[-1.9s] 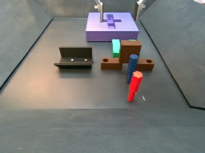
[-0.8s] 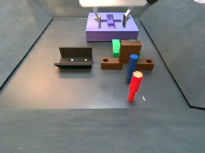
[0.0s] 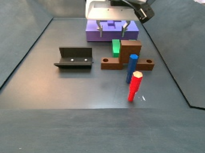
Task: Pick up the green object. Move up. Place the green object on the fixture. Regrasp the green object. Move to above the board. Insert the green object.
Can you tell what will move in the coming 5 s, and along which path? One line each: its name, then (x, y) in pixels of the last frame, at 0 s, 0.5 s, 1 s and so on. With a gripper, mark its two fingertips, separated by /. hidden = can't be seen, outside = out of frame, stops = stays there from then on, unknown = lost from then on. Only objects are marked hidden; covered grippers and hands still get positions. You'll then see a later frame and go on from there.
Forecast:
green U-shaped block: (126, 49) (126, 49) (126, 49) (125, 49) (125, 49) (125, 49) (127, 49) (128, 42) (129, 39) (119, 31) (108, 25)
gripper: (101, 36)/(120, 36) (102, 40)/(121, 40) (103, 42)/(122, 43) (104, 44)/(123, 45) (109, 45)/(118, 45) (111, 45)/(119, 45) (111, 45)/(119, 45) (111, 39)/(120, 39) (112, 34)/(121, 34) (104, 27)/(114, 27) (93, 17)/(103, 18)

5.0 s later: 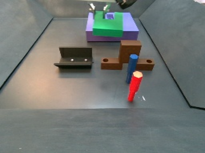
green U-shaped block: (108, 25) (99, 23) (92, 23) (88, 30) (83, 38) (78, 42) (73, 47) (71, 50) (73, 50) stops
gripper: (93, 17)/(103, 18) (83, 13)/(93, 14) (75, 13)/(86, 13) (71, 19)/(82, 20) (66, 28)/(77, 28) (61, 30)/(72, 30) (57, 36)/(68, 37) (57, 39)/(67, 40) (52, 39)/(74, 41) (46, 27)/(70, 30) (45, 26)/(69, 29)

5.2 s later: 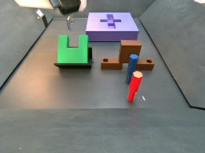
green U-shaped block: (73, 50) (73, 50) (73, 50) (73, 50) (73, 50) (73, 50) (72, 50) (71, 49) (70, 48) (69, 43) (65, 29)
gripper: (45, 26)/(68, 29) (45, 27)/(68, 29) (44, 29)/(69, 30) (47, 39)/(72, 38) (46, 41)/(71, 41) (48, 43)/(72, 43) (50, 44)/(73, 44) (55, 44)/(66, 44) (54, 42)/(65, 42) (54, 40)/(65, 40) (48, 25)/(60, 25)

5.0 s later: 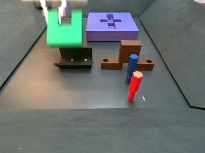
green U-shaped block: (65, 29) (58, 1) hidden hidden hidden hidden (108, 2) (110, 6) (111, 11) stops
gripper: (48, 25)/(60, 25) outside outside outside outside outside outside outside (100, 4)/(107, 5) stops

